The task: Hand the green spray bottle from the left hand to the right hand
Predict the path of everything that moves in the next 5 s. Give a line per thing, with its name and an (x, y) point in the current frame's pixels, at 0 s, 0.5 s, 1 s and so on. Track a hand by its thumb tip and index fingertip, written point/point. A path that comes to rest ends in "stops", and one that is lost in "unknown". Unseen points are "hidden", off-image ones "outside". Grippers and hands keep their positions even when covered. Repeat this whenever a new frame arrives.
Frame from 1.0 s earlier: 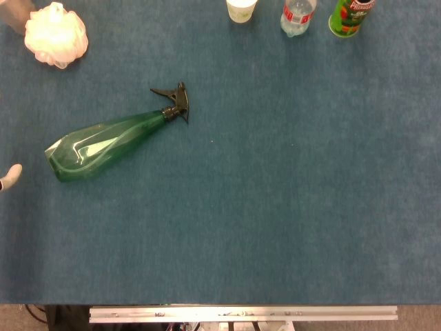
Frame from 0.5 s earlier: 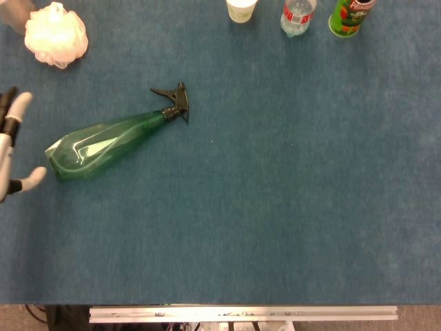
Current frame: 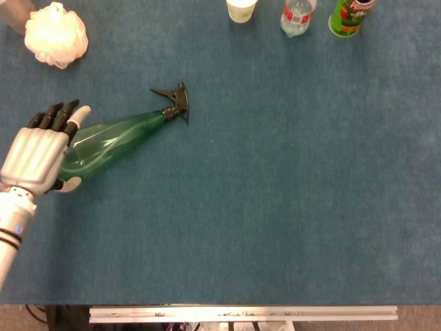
green spray bottle: (114, 137) (114, 136) (114, 134) (114, 133) (149, 117) (179, 121) (203, 124) (219, 123) (228, 121) (235, 121) (236, 123)
left robot hand: (79, 179)/(88, 108) (91, 178)/(100, 109) (90, 172)/(95, 105) (89, 173)/(92, 115) (123, 168)/(124, 105) (154, 180)/(157, 110) (177, 187)/(181, 114) (192, 187)/(196, 113) (202, 186)/(205, 113) (210, 187)/(212, 114) (212, 188)/(214, 115)
right robot hand: outside outside outside outside outside (389, 146)/(403, 66) (356, 142)/(375, 56) (314, 137)/(334, 49) (280, 127)/(300, 40) (255, 115)/(276, 32) (240, 112)/(255, 37)

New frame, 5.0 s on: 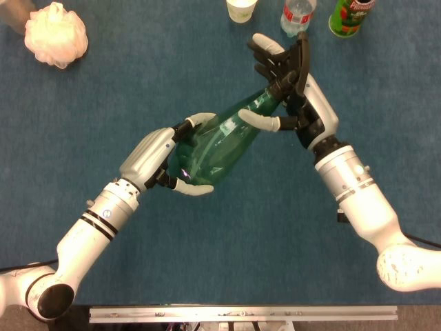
green spray bottle: (236, 123) (238, 123) (237, 121) (236, 118) (237, 115) (236, 112) (236, 110) (235, 109) (238, 108) (255, 109) (281, 109)
left robot hand: (212, 188)/(214, 115) (214, 189)/(216, 117) (212, 186)/(215, 114) (211, 182)/(214, 111) (212, 180)/(214, 109) (212, 178)/(214, 106) (212, 177)/(214, 102) (211, 176)/(214, 100) (211, 172)/(211, 95) (211, 158)/(205, 91) (203, 152)/(197, 86)
right robot hand: (240, 112)/(255, 37) (240, 100)/(243, 45) (246, 96)/(245, 46) (250, 91)/(246, 47) (252, 86)/(248, 43) (252, 81)/(249, 37) (252, 79)/(249, 35) (252, 77)/(248, 38) (257, 73)/(250, 42) (269, 66)/(254, 43) (274, 70)/(259, 57)

